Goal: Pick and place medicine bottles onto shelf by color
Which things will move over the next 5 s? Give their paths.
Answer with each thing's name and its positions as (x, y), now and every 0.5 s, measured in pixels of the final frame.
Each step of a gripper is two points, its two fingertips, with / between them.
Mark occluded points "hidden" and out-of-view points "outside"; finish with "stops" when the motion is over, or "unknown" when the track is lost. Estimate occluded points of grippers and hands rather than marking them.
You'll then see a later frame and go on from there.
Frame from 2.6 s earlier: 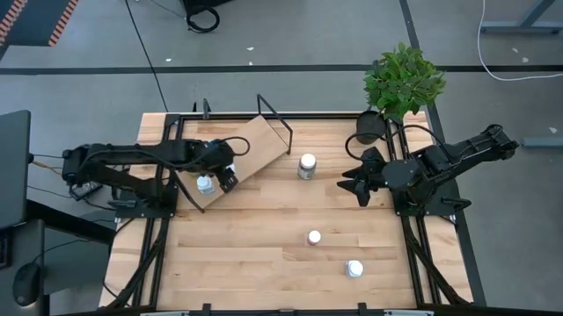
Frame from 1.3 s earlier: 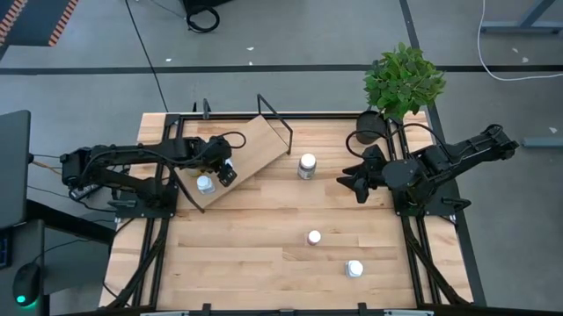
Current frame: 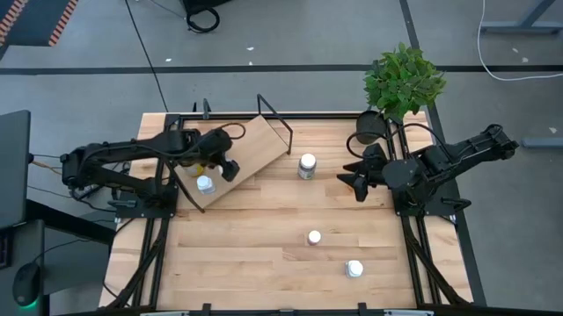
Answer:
robot's left gripper: (225, 155)/(239, 168) (256, 140)/(266, 156) (294, 152)/(302, 172) (297, 149)/(306, 166) (275, 143)/(285, 161) (250, 134)/(259, 150) (248, 135)/(257, 151) stops
robot's right gripper: (337, 176)/(343, 168) (333, 179)/(340, 171) (334, 204)/(339, 197) (332, 196)/(339, 189) (310, 188)/(318, 179) (304, 166)/(317, 156) (298, 165)/(312, 153) (298, 163)/(313, 151) (300, 163)/(315, 152) (299, 167)/(313, 155) (300, 169)/(312, 158)

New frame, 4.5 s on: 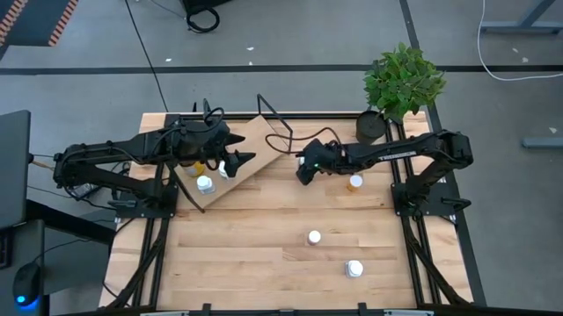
grey bottle with white cap: (307, 167) (306, 167) (290, 164) (273, 160) (257, 157) (251, 153) (249, 152) (250, 152) (250, 152) (250, 152) hidden
robot's left gripper: (245, 138)/(255, 154) (244, 137)/(255, 152) (247, 140)/(258, 154) (247, 137)/(258, 153) (236, 125)/(248, 141) (225, 122)/(237, 136) (224, 124)/(238, 139) (243, 131)/(254, 147) (247, 136)/(257, 152) (246, 138)/(257, 155) (244, 136)/(253, 148)
robot's right gripper: (299, 167)/(313, 155) (300, 169)/(312, 158) (298, 169)/(308, 157) (280, 164)/(288, 150) (258, 160)/(267, 146) (250, 145)/(257, 135) (262, 160)/(269, 150) (280, 156)/(289, 146) (287, 146)/(298, 137) stops

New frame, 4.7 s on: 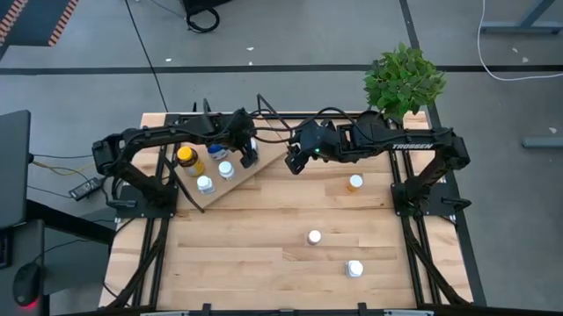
grey bottle with white cap: (250, 152) hidden hidden hidden (239, 133) (239, 133) hidden (239, 133) stops
robot's left gripper: (246, 138)/(257, 155) (241, 131)/(250, 143) (234, 123)/(243, 135) (237, 123)/(247, 135) (235, 123)/(246, 137) (242, 114)/(254, 131) (268, 137)/(274, 157) (291, 187)/(294, 210) (293, 206)/(298, 229) stops
robot's right gripper: (288, 147)/(298, 138) (288, 147)/(298, 138) (288, 147)/(298, 138) (288, 147)/(298, 138) (290, 148)/(300, 139) (304, 159)/(313, 148) (313, 209)/(322, 199) (341, 265)/(348, 252) (359, 278)/(368, 266) (346, 272)/(362, 260) (344, 273)/(363, 265)

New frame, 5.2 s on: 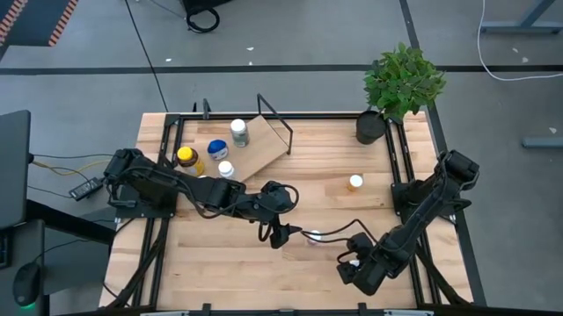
white medicine bottle: (354, 269) (354, 269) hidden hidden hidden hidden hidden hidden (290, 190) stops
robot's left gripper: (296, 206)/(301, 228) (295, 204)/(302, 225) (295, 203)/(302, 225) (285, 190)/(292, 211) (272, 181)/(279, 201) (261, 173)/(268, 194) (259, 169)/(267, 188) (257, 171)/(266, 190) (242, 164)/(253, 184) (260, 162)/(266, 183) (285, 174)/(281, 196)
robot's right gripper: (346, 275)/(366, 267) (347, 272)/(363, 266) (349, 272)/(361, 267) (345, 264)/(354, 259) (331, 232)/(340, 225) (300, 198)/(307, 191) (293, 192)/(300, 186) (286, 191)/(296, 184) (291, 193)/(301, 183) (311, 190)/(323, 179) (320, 187)/(332, 178)

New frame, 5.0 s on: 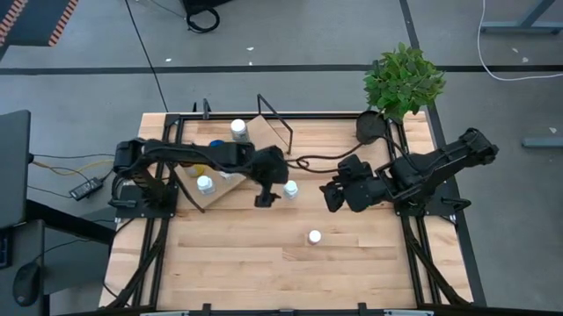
white medicine bottle: (290, 190) (290, 190) (290, 190) (290, 190) (290, 190) (287, 188) (273, 176) (258, 164) (247, 155) stops
robot's left gripper: (285, 174)/(281, 196) (294, 179)/(289, 199) (296, 178)/(292, 197) (295, 179)/(292, 196) (294, 182)/(292, 193) (289, 180)/(287, 191) (273, 163)/(273, 173) (258, 144)/(259, 154) (248, 149)/(248, 158) (252, 145)/(253, 154) (250, 144)/(251, 156)

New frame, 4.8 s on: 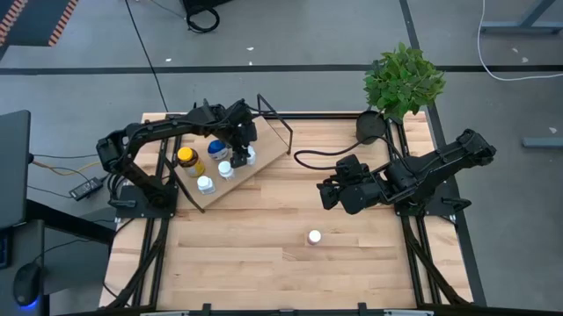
small amber bottle with white cap: (314, 238) (314, 238) (314, 238) (314, 238) (314, 238) (314, 238) (314, 238) (314, 238) (314, 238) (311, 226) (308, 215)
robot's left gripper: (250, 145)/(251, 156) (249, 144)/(250, 158) (250, 145)/(253, 160) (288, 192)/(286, 211) (312, 218)/(312, 237) (323, 224)/(322, 242) (321, 227)/(318, 245) (317, 229)/(316, 247) (318, 230)/(318, 247) (318, 233)/(318, 244) (311, 218)/(311, 230)
robot's right gripper: (317, 185)/(330, 177) (317, 185)/(330, 178) (322, 202)/(334, 194) (338, 209)/(350, 198) (342, 219)/(353, 207) (348, 229)/(359, 217) (348, 229)/(359, 217) stops

